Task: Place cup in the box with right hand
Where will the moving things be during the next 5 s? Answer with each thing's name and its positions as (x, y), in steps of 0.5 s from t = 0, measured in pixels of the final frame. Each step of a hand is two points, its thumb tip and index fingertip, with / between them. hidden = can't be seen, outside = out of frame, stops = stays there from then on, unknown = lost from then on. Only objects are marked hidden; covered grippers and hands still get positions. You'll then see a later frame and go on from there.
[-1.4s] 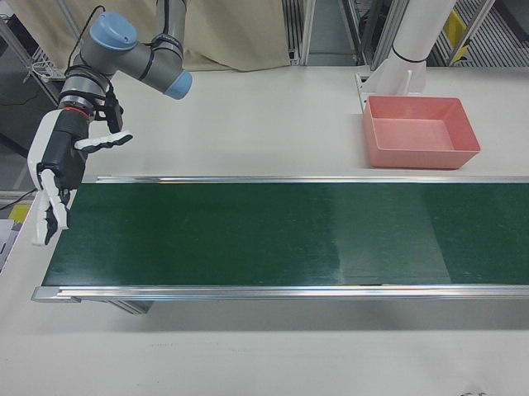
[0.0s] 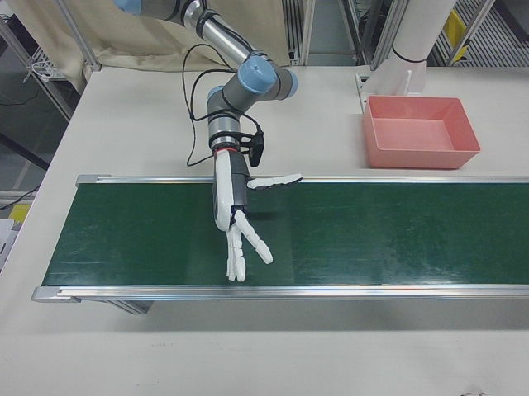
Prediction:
blue plastic cup: hidden hidden hidden hidden (506, 217) (451, 217) (396, 216) (342, 216) (306, 208) (277, 196) (302, 165)
white five-fingered robot hand: (301, 177)/(270, 262) (301, 175)/(271, 262) (301, 174)/(272, 263) (301, 174)/(272, 263) (300, 175)/(271, 263) (301, 177)/(272, 262) (302, 179)/(273, 262) (300, 178)/(272, 262) (296, 178)/(275, 248) (290, 178)/(279, 230) (325, 149)/(326, 191)

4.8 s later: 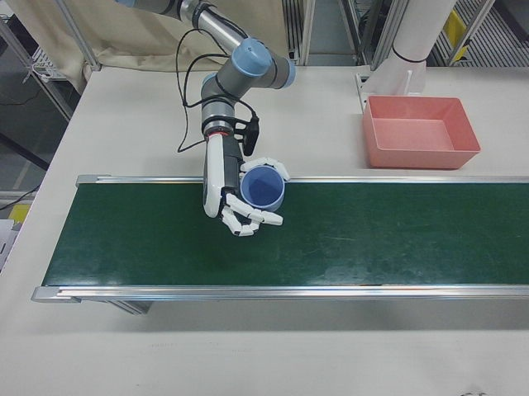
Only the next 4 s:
blue plastic cup: (263, 191) (341, 140) (400, 112) (432, 96) (425, 99) (385, 125) (383, 125) stops
white five-fingered robot hand: (288, 178)/(281, 221) (362, 120)/(370, 161) (413, 90)/(431, 124) (444, 72)/(466, 103) (451, 64)/(474, 100) (445, 50)/(481, 103) (396, 69)/(414, 140) (347, 89)/(346, 178) (323, 98)/(312, 196)

